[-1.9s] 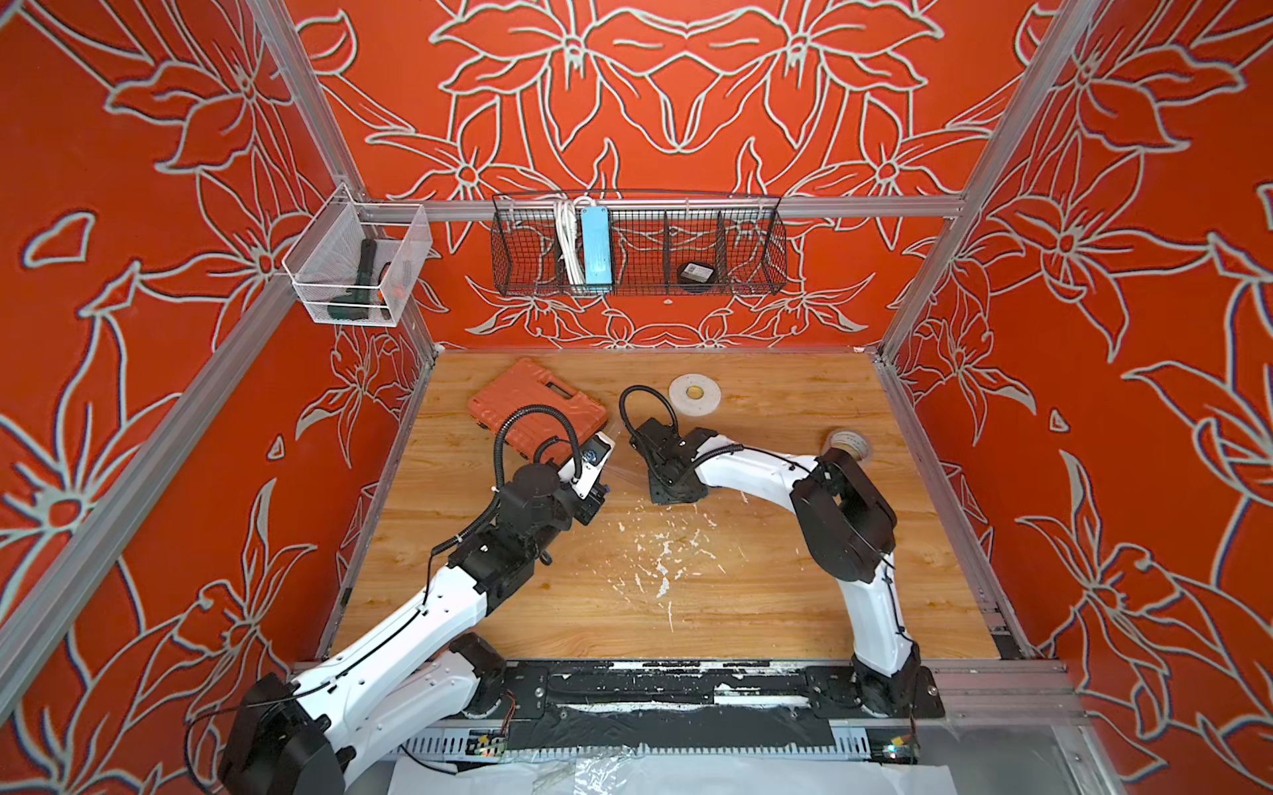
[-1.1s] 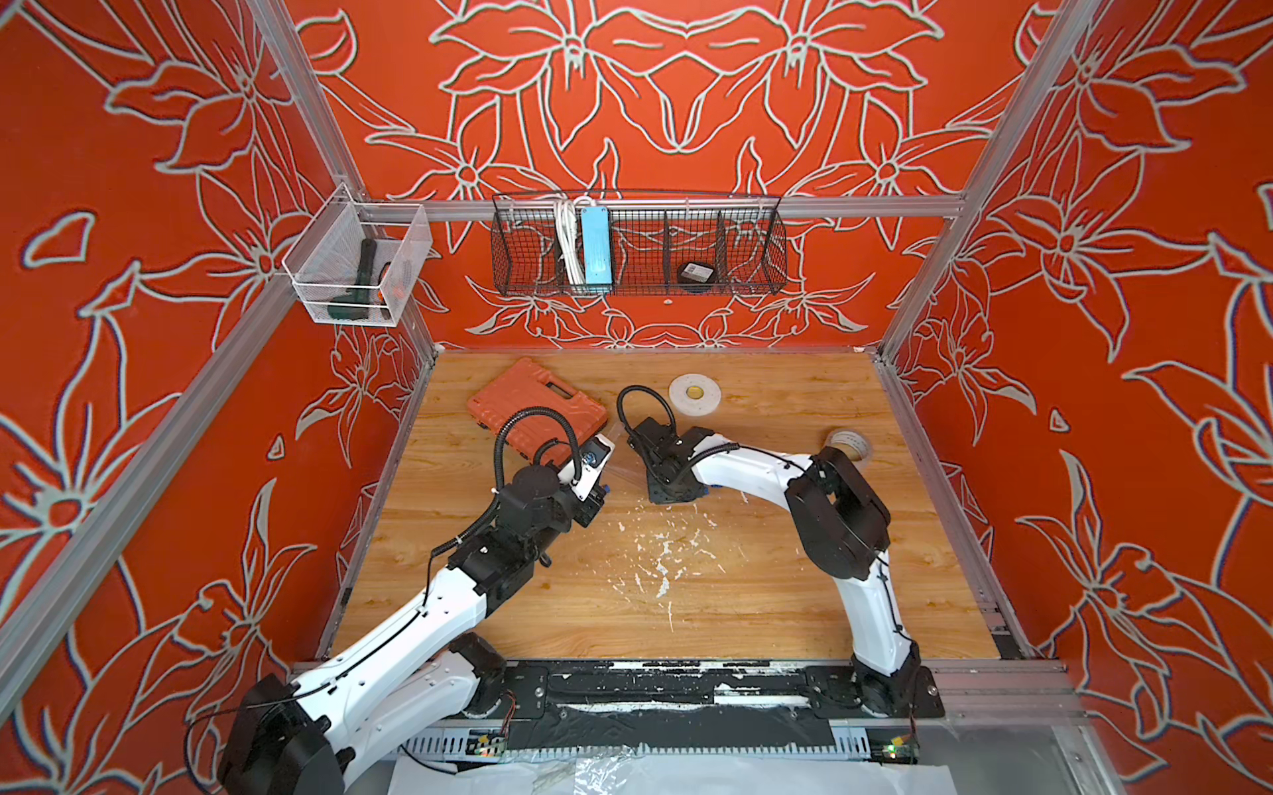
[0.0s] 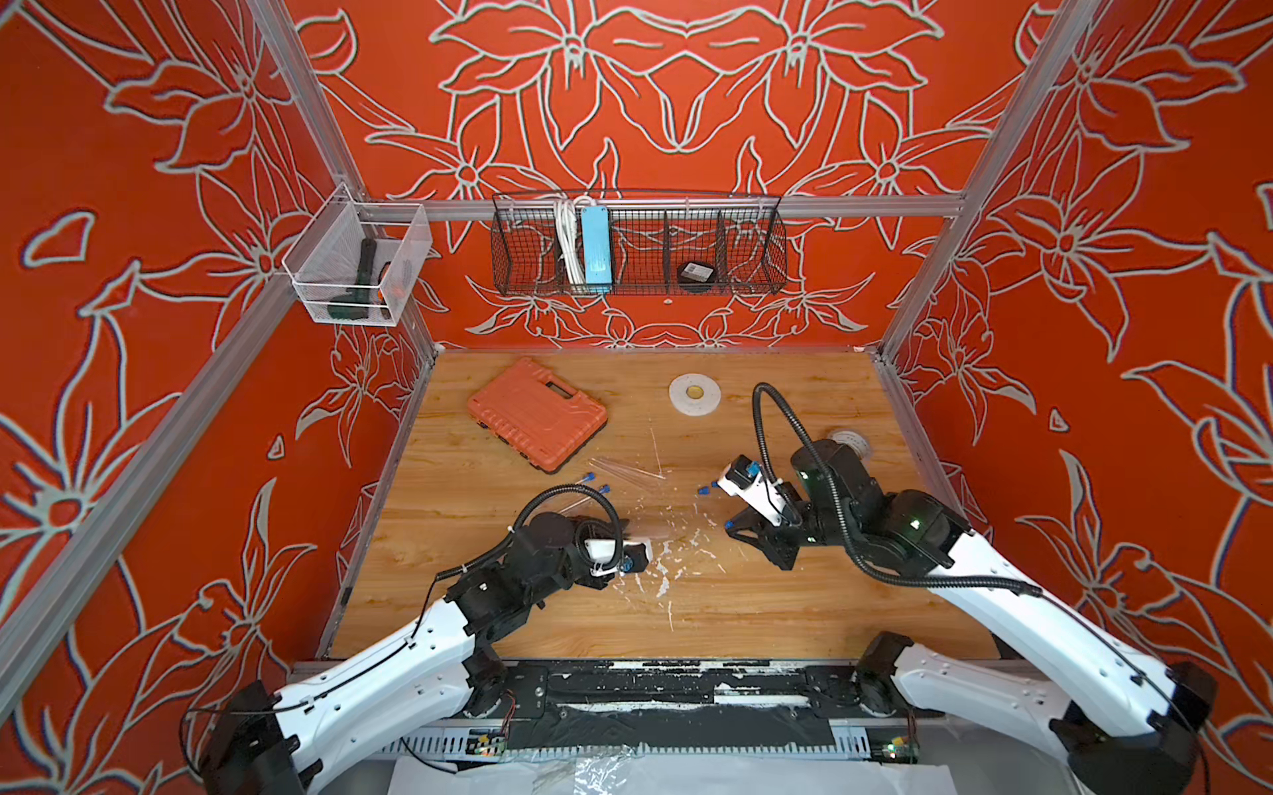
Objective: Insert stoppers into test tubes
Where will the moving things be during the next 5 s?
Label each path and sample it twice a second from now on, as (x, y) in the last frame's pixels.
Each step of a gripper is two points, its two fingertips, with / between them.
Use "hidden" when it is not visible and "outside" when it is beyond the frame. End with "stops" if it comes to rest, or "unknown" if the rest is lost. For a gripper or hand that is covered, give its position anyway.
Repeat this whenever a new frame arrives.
clear test tube: hidden (652, 574) (654, 576) (654, 577) (654, 579) (653, 584) (655, 598) (660, 569) (657, 535) (652, 525) (651, 525)
blue stopper: hidden hidden (689, 563) (682, 565) (678, 566) hidden (690, 602) (694, 563) (689, 522) (681, 507) (679, 507)
left gripper: (636, 555)/(639, 562) (648, 572)/(650, 580) (650, 574)/(652, 582) (650, 575)/(652, 582) (650, 577)/(652, 585) (649, 582)/(651, 590) (651, 595)/(652, 603) (656, 565)/(657, 573) (661, 529)/(665, 539) (664, 517)/(671, 529) (663, 518)/(672, 530)
right gripper: (726, 527)/(728, 535) (702, 558)/(706, 566) (685, 561)/(689, 569) (678, 563)/(682, 571) (674, 565)/(678, 573) (667, 569)/(673, 575) (638, 543)/(644, 551) (686, 489)/(690, 498) (719, 472)/(722, 481) (702, 483)/(706, 493) (685, 493)/(690, 504)

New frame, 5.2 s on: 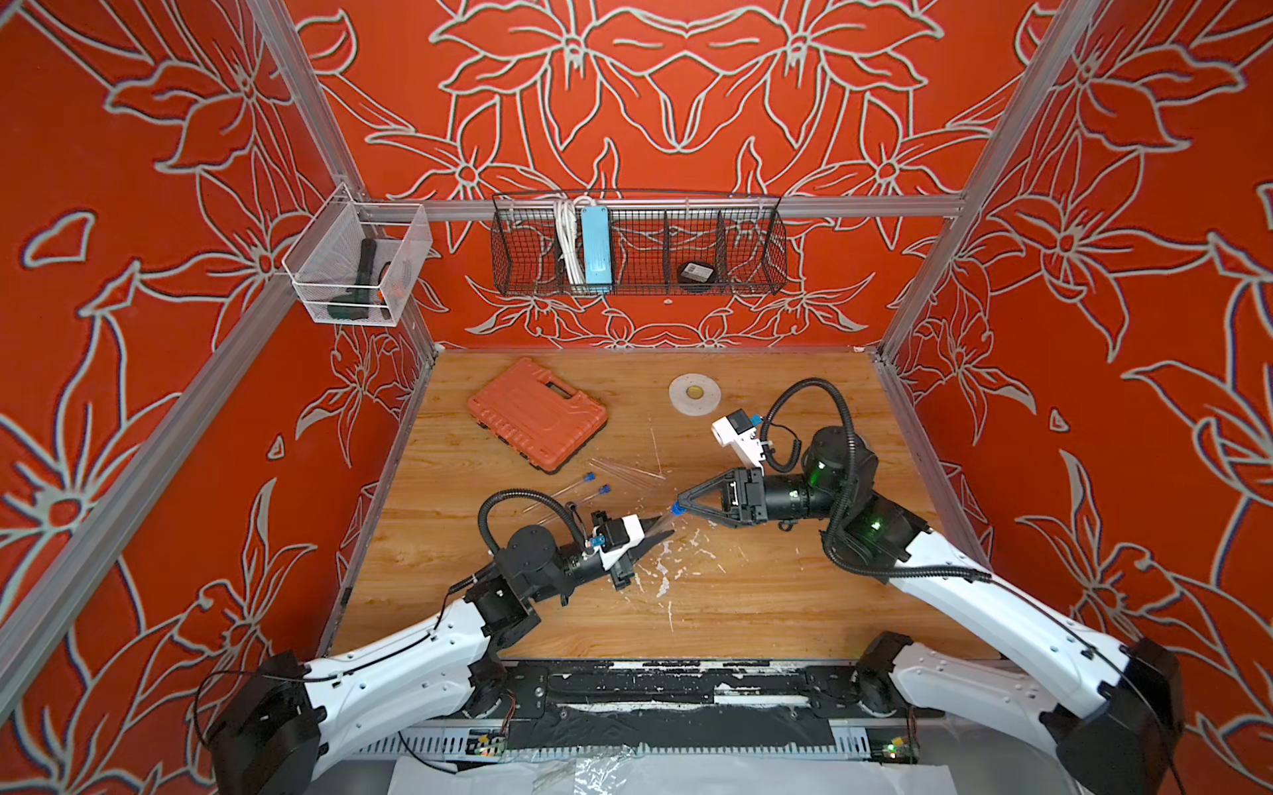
clear test tube: (650, 525) (647, 527) (642, 527) (640, 527) (637, 526) (635, 525) (631, 528) (628, 529) stops
blue stopper: (678, 507) (675, 509) (668, 509) (666, 509) (662, 507) (659, 505) (653, 508) stops
left gripper: (662, 519)/(672, 531) (661, 519)/(672, 531) (656, 521)/(670, 535) (653, 521)/(667, 534) (648, 519)/(663, 531) (645, 517)/(661, 527) (641, 518)/(657, 528) (638, 520)/(654, 529) stops
right gripper: (678, 497)/(684, 509) (672, 494)/(679, 509) (664, 493)/(672, 509) (664, 493)/(670, 509) (661, 492)/(667, 507) (659, 491)/(665, 505) (652, 492)/(658, 506) (648, 494)/(654, 507) stops

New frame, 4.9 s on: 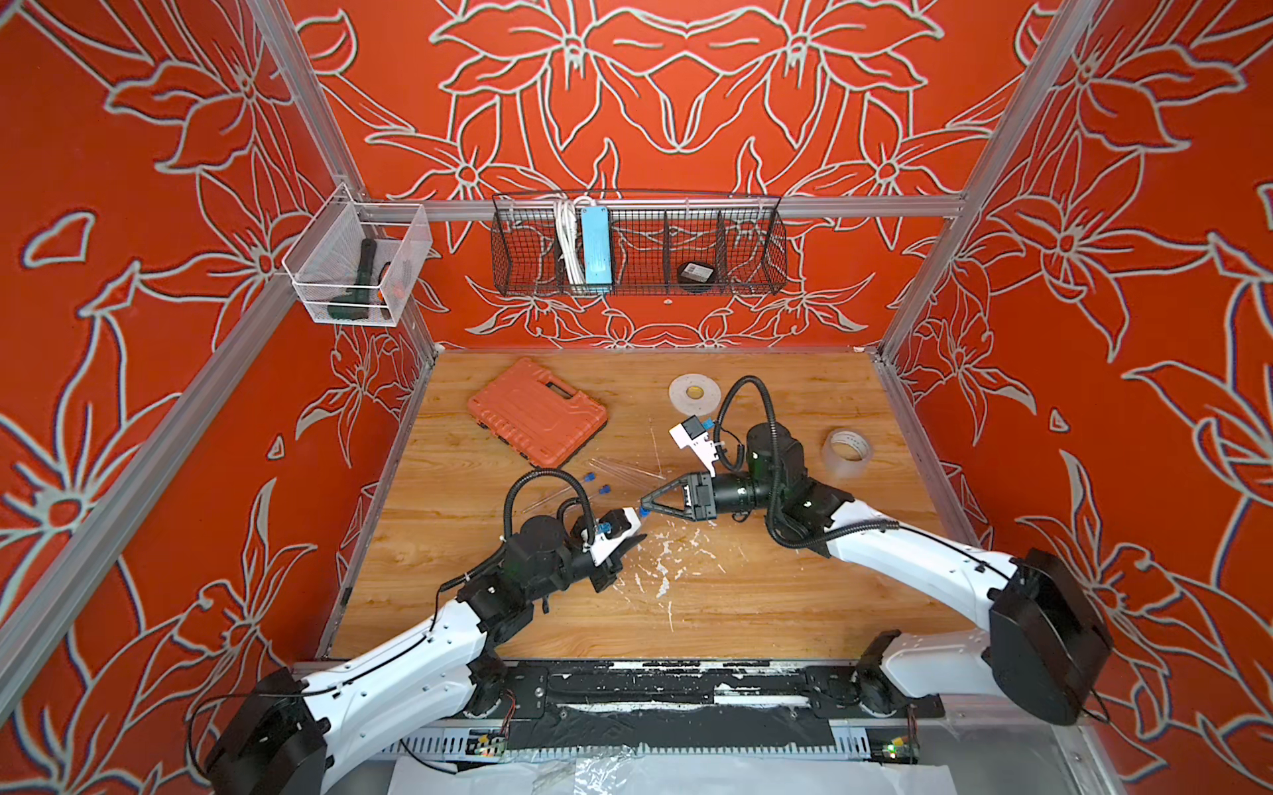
clear test tube: (621, 531) (623, 533) (634, 527) (642, 530) hidden hidden hidden (581, 531) stops
blue stopper: (642, 511) (646, 513) (663, 509) (675, 516) hidden hidden hidden (615, 513) stops
left gripper: (631, 521)/(646, 533) (633, 525)/(646, 537) (633, 525)/(639, 533) (636, 528)/(640, 536) (599, 536)/(605, 544) (588, 531)/(594, 539) (580, 526)/(587, 535) (580, 519)/(589, 533) (579, 490)/(592, 500) (550, 449)/(569, 445) (502, 438)/(524, 429)
right gripper: (640, 497)/(648, 509) (644, 501)/(650, 511) (661, 497)/(667, 507) (714, 467)/(718, 475) (737, 489)/(741, 497) (740, 498)/(743, 506) (742, 505)/(744, 513) (739, 505)/(741, 513) (727, 504)/(730, 511) (690, 492)/(698, 501) (652, 483)/(664, 493)

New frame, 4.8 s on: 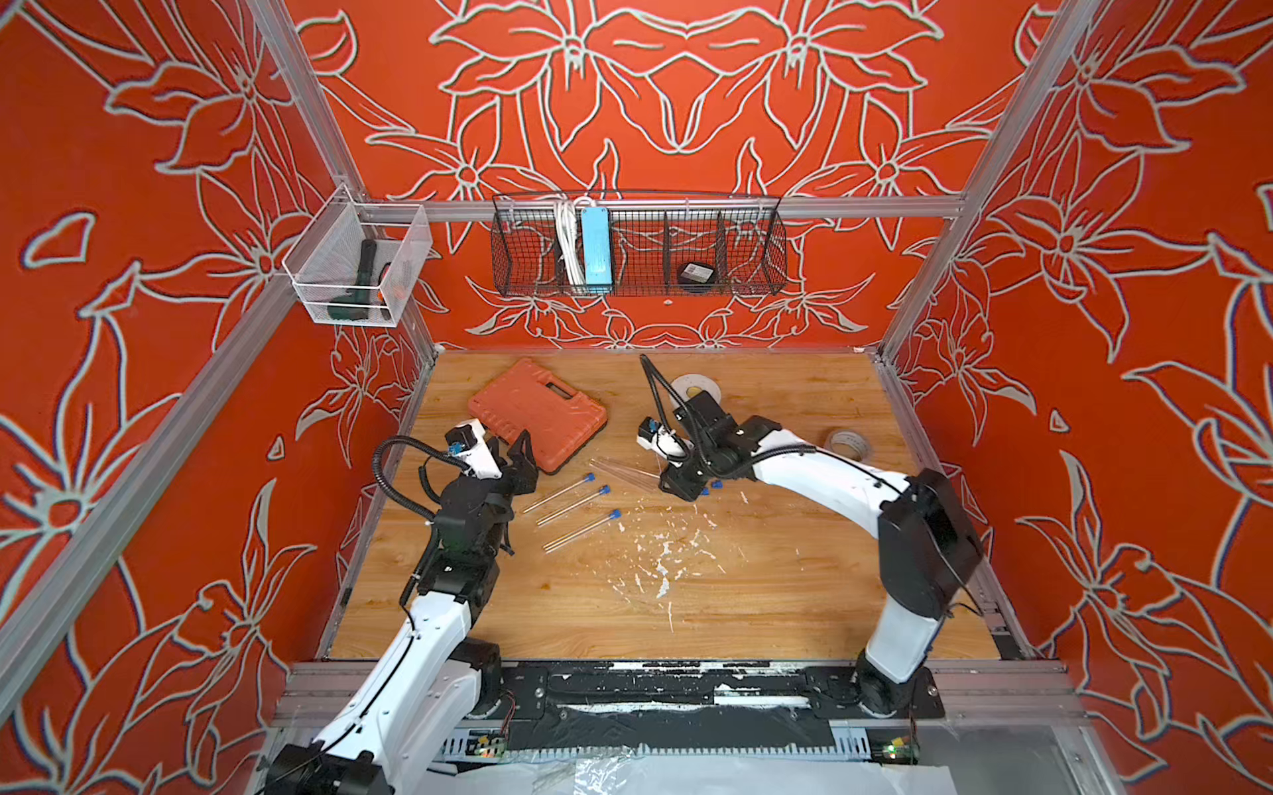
clear test tube: (627, 475) (627, 475) (627, 475) (627, 475) (627, 475) (631, 479) (656, 499) (672, 533) (659, 546) stops
right gripper: (660, 483)/(672, 493) (636, 483)/(648, 493) (631, 479)/(641, 491) (627, 476)/(636, 489) (625, 475)/(632, 486) (634, 480)/(638, 488) (672, 503)/(674, 511) (698, 535)/(698, 545) (683, 542)/(683, 552) stops

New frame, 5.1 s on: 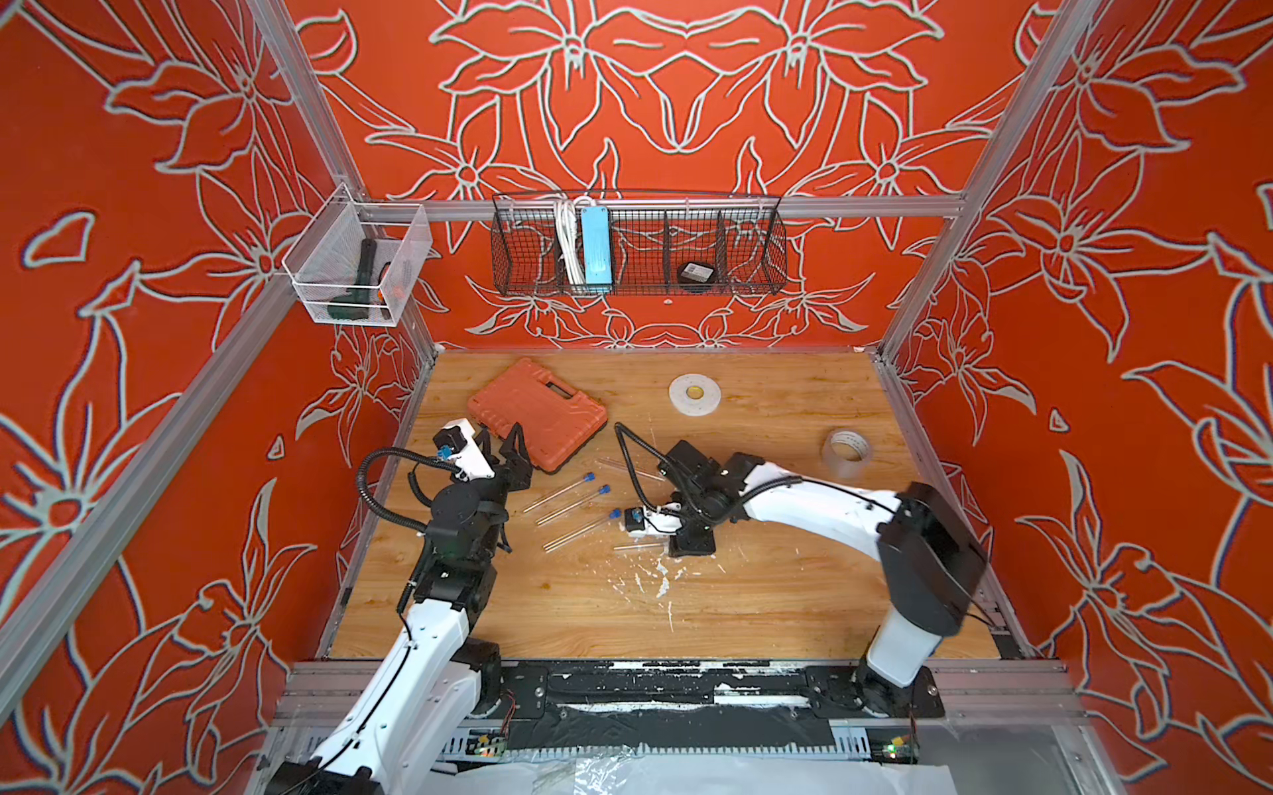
left gripper: (491, 431)/(519, 423) (545, 445)/(567, 441) (594, 510)/(604, 519) (634, 545)/(636, 564) (643, 543)/(645, 560) (648, 544)/(648, 554) (647, 542)/(648, 552) (649, 537)/(651, 546) stops
right gripper: (676, 541)/(676, 556) (718, 485)/(724, 495) (748, 495)/(753, 505) (772, 503)/(776, 513) (778, 507)/(782, 517) (779, 509)/(783, 519) (772, 510)/(776, 520) (740, 514)/(744, 523) (703, 518)/(707, 528) (691, 519)/(695, 531) (690, 519)/(694, 531)

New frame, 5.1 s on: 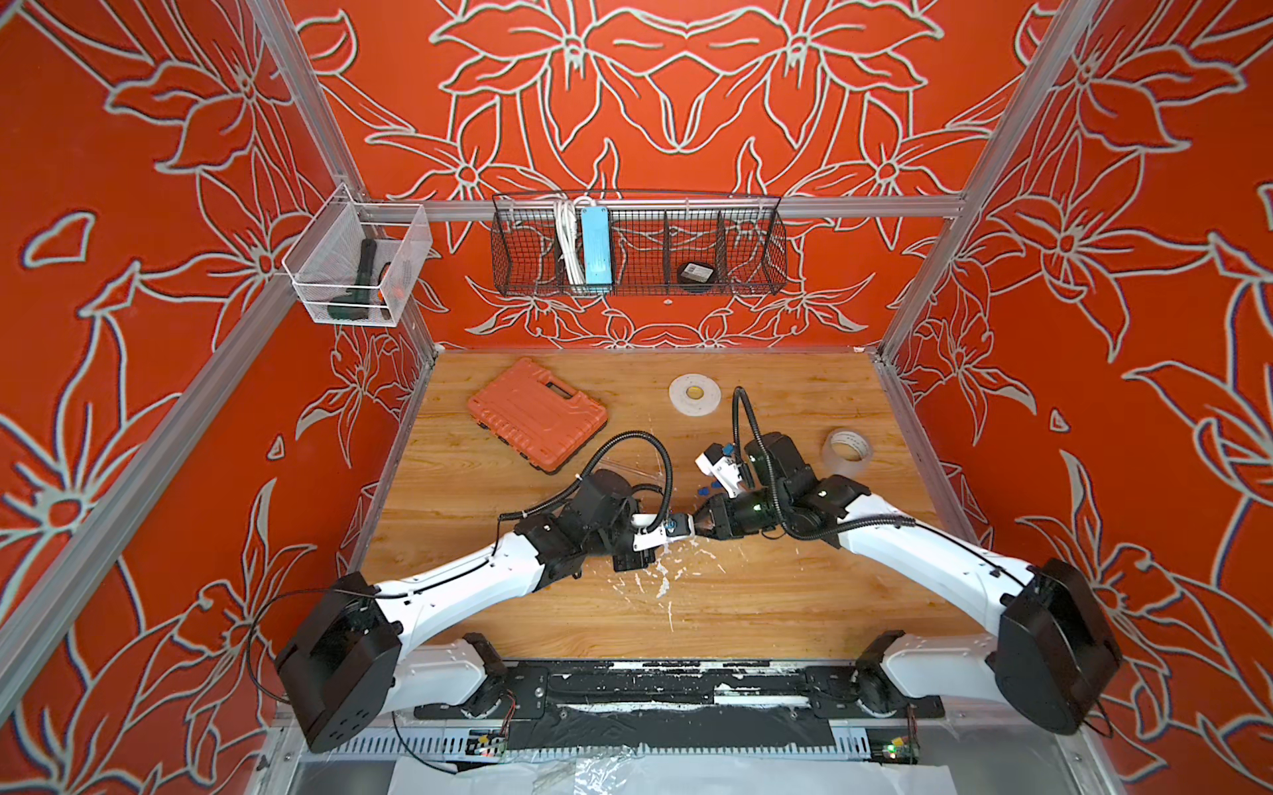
left gripper: (652, 533)/(654, 541) (652, 531)/(654, 539) (650, 531)/(652, 539) (650, 531)/(652, 539) (631, 501)/(636, 509) (608, 481)/(614, 489) stops
right gripper: (690, 519)/(694, 531) (690, 519)/(694, 531) (690, 519)/(694, 529) (688, 517)/(692, 527) (724, 465)/(728, 475) (729, 464)/(739, 471) (721, 473)/(730, 481) stops

